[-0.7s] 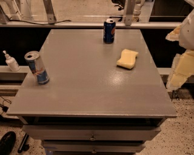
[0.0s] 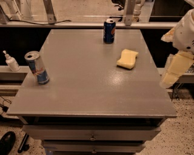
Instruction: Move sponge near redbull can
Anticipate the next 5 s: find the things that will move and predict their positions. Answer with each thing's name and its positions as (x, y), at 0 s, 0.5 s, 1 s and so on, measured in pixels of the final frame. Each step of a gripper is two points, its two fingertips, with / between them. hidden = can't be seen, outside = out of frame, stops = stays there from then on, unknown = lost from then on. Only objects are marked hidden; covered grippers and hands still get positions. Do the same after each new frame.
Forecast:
yellow sponge: (128, 59) (128, 59) (128, 59) (128, 59) (128, 59) (126, 60) (124, 60) (122, 54) (115, 51) (110, 49) (106, 49)
robot gripper: (163, 86)/(162, 39) (152, 82)/(155, 41) (144, 76)/(152, 43) (133, 73)/(145, 44) (126, 73)/(139, 48) (123, 72)/(132, 54) (123, 69)/(127, 58) (122, 63)/(126, 52) (117, 60)/(120, 49) (112, 59)/(116, 48) (109, 59)/(111, 47)

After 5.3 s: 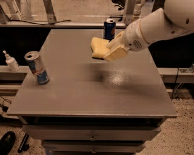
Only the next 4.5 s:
yellow sponge: (101, 48) (88, 56) (75, 63) (65, 68) (58, 74) (53, 75) (49, 74) (50, 77) stops
Red Bull can: (37, 68) (37, 68) (37, 68) (37, 68) (37, 68) (31, 69) (28, 71) stops
robot gripper: (105, 59)/(107, 46) (93, 65)/(94, 53) (81, 72)/(81, 59) (72, 77)/(71, 64) (65, 83)/(64, 70) (60, 84)/(59, 71) (56, 83)/(55, 70) (57, 87)/(54, 65) (62, 96)/(57, 53) (67, 91)/(64, 48)

